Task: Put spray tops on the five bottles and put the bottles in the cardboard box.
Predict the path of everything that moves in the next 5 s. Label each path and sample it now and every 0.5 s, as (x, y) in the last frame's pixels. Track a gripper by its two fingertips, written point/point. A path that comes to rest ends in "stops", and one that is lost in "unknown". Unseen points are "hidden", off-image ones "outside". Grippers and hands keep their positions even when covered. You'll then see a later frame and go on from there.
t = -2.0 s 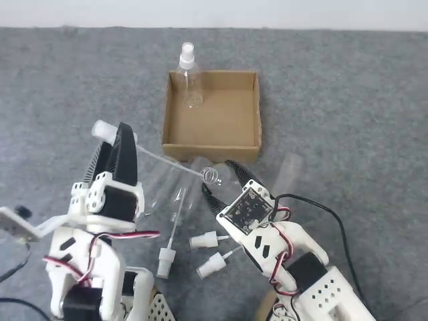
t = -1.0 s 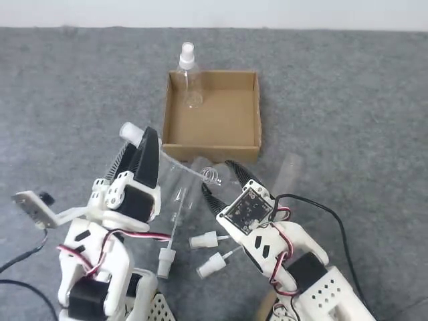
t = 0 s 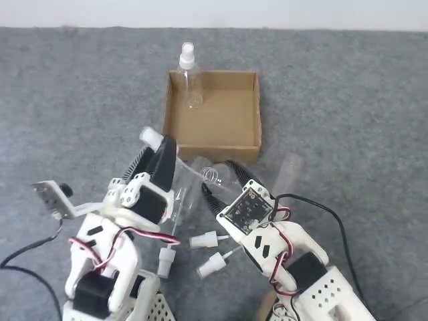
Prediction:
white spray top: (163, 146) (170, 148) (177, 150) (194, 159) (203, 162) (203, 168) (202, 170) (202, 170) (207, 169) stops
left gripper: (153, 143)/(168, 135) (160, 143)/(176, 136) (167, 144)/(184, 138) (184, 152)/(204, 149) (195, 156)/(215, 156) (193, 162)/(219, 162) (191, 165)/(225, 167) (167, 150)/(199, 150) (153, 144)/(186, 142) (165, 154)/(195, 155) (165, 155)/(194, 156)

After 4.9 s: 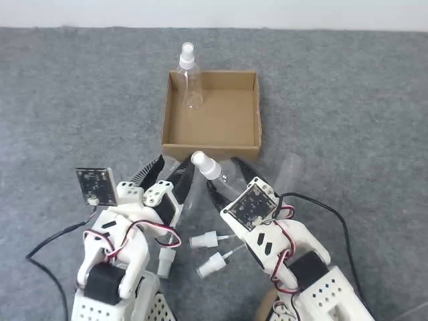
white spray top: (208, 167) (205, 169) (207, 167) (214, 177) (215, 187) (212, 189) (211, 188) (211, 187) (216, 172) (215, 153) (195, 124)
clear plastic bottle: (231, 182) (228, 183) (229, 183) (225, 181) (220, 180) (218, 181) (218, 182) (218, 182) (222, 165) (222, 147) (205, 127)
left gripper: (162, 154)/(193, 154) (177, 160)/(199, 164) (185, 159)/(200, 162) (193, 160)/(205, 163) (190, 159)/(201, 160) (162, 156)/(174, 156) (124, 154)/(135, 152) (91, 152)/(102, 147) stops
right gripper: (207, 179)/(231, 157) (205, 181)/(228, 159) (205, 180)/(229, 158) (205, 183)/(228, 159) (202, 186)/(224, 161) (200, 186)/(222, 162) (200, 186)/(222, 162) (200, 185)/(222, 162) (202, 167)/(227, 144) (199, 149)/(227, 125) (183, 131)/(210, 105)

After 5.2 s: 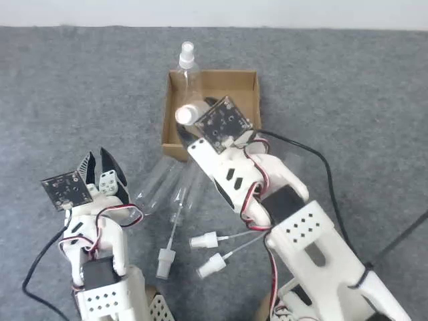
white spray top: (188, 114) (184, 100) (176, 95) (171, 90) (179, 90) (181, 95) (178, 90) (175, 85) (173, 80) (184, 78) (196, 80)
clear plastic bottle: (199, 119) (191, 110) (185, 108) (181, 106) (186, 109) (186, 116) (184, 112) (181, 109) (179, 106) (185, 102) (192, 108)
right gripper: (177, 122)/(205, 98) (167, 104)/(196, 86) (161, 101)/(190, 84) (158, 98)/(187, 81) (166, 99)/(195, 87) (168, 107)/(198, 96) (165, 102)/(195, 92) (162, 97)/(192, 89) (160, 92)/(189, 86) (167, 98)/(197, 89) (177, 112)/(205, 102)

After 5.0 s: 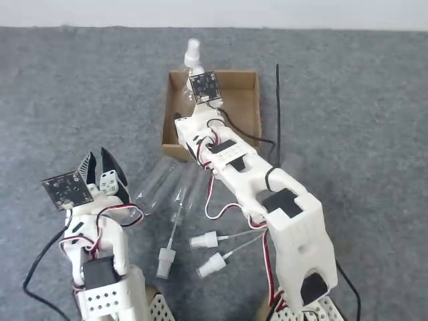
white spray top: (196, 80) (189, 73) (181, 68) (168, 69) (154, 70) (166, 78) (157, 86) (156, 76) (156, 65) (135, 97) (119, 124)
clear plastic bottle: (192, 108) (187, 104) (182, 100) (178, 101) (175, 102) (179, 109) (174, 117) (175, 110) (177, 103) (162, 136) (150, 161)
clear bottle with spray top: (192, 76) (192, 75) (193, 75) (190, 76) (187, 78) (187, 78) (179, 83) stops
left gripper: (90, 151)/(102, 147) (90, 151)/(102, 147) (90, 151)/(102, 147) (90, 151)/(102, 147) (90, 151)/(102, 147) (90, 151)/(102, 147) (90, 151)/(102, 147) (90, 150)/(102, 146) (90, 150)/(102, 146) (83, 146)/(95, 141) (80, 143)/(93, 136)
right gripper: (177, 112)/(205, 102) (174, 115)/(202, 103) (171, 118)/(199, 104) (169, 120)/(197, 105) (168, 122)/(195, 105) (168, 122)/(194, 106) (167, 128)/(191, 110) (166, 120)/(191, 103) (164, 112)/(191, 96) (148, 144)/(174, 122) (137, 170)/(162, 144)

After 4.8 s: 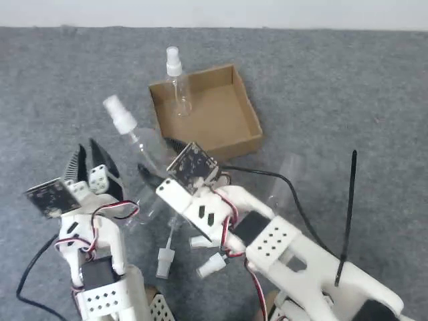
white spray top: (122, 117) (114, 135) (127, 151) (134, 155) (141, 142) (174, 106) (188, 84) (177, 89) (177, 88) (180, 86) (184, 90)
clear plastic bottle: (152, 155) (146, 170) (150, 177) (153, 179) (161, 166) (185, 133) (192, 113) (182, 114) (181, 114) (183, 112) (185, 115)
left gripper: (80, 144)/(90, 138) (81, 142)/(98, 134) (90, 140)/(110, 131) (94, 139)/(116, 130) (80, 143)/(100, 132) (76, 144)/(96, 133) (77, 145)/(97, 134) stops
right gripper: (138, 164)/(165, 138) (135, 179)/(158, 151) (136, 185)/(159, 158) (139, 185)/(161, 158) (143, 171)/(168, 145) (163, 131)/(193, 112) (169, 105)/(202, 92) (163, 108)/(191, 96) (163, 106)/(191, 96) (165, 105)/(194, 93) (166, 103)/(198, 89)

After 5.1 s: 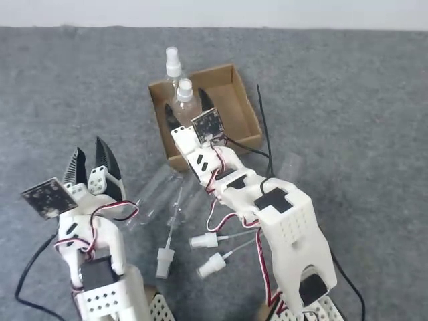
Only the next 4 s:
right gripper: (166, 103)/(199, 88) (166, 108)/(199, 92) (167, 112)/(199, 96) (168, 116)/(200, 99) (171, 119)/(204, 101) (174, 122)/(207, 104) (187, 119)/(220, 103) (204, 104)/(237, 92) (201, 110)/(231, 98)

